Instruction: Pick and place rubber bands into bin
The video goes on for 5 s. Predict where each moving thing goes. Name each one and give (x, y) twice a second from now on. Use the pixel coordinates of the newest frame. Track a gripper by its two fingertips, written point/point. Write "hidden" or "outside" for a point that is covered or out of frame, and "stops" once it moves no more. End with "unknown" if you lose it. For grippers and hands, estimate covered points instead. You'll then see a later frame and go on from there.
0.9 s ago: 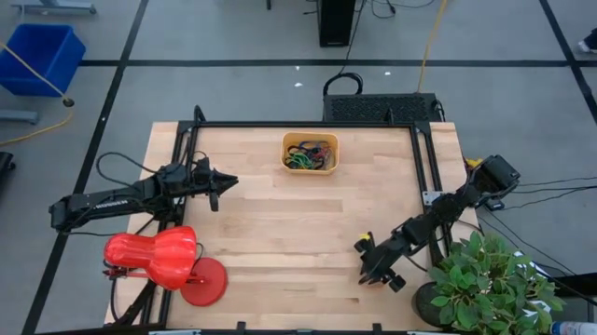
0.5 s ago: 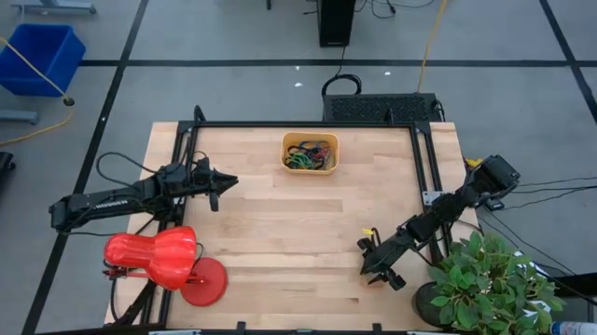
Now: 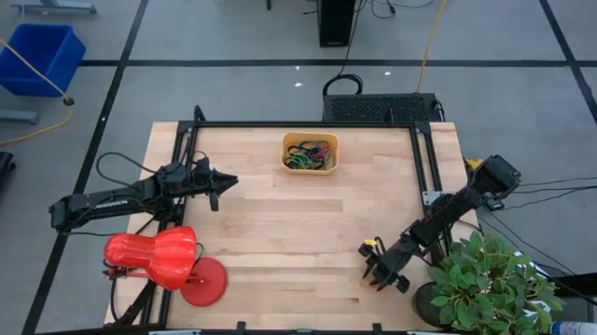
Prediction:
orange rubber band: (374, 285) (374, 285) (374, 285) (346, 255) (333, 209) (324, 184) (314, 158) (312, 149) (313, 150) stops
robot's left gripper: (238, 178)/(239, 181) (238, 178)/(239, 181) (238, 178)/(239, 181) (238, 179)/(239, 182) (234, 176)/(234, 180) (231, 174)/(232, 177) (231, 171)/(231, 175) stops
robot's right gripper: (371, 285)/(365, 279) (371, 284)/(370, 284) (367, 285)/(367, 285) (344, 250)/(344, 250) (332, 205)/(332, 205) (319, 157)/(319, 157) (315, 144)/(315, 144) (317, 135)/(317, 135) (314, 141)/(314, 141) stops

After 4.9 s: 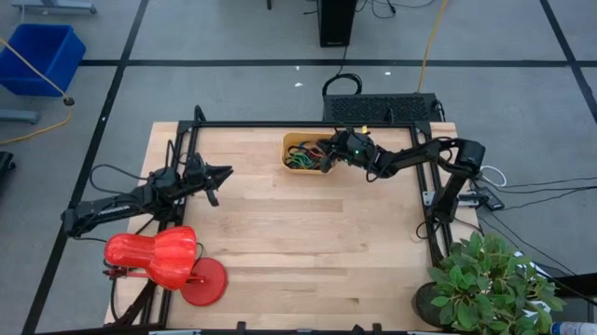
robot's right gripper: (317, 142)/(318, 140) (327, 135)/(332, 130) (362, 148)/(366, 142) (372, 154)/(375, 148) (375, 156)/(378, 151) (376, 160)/(379, 155) (377, 163)/(380, 158) stops

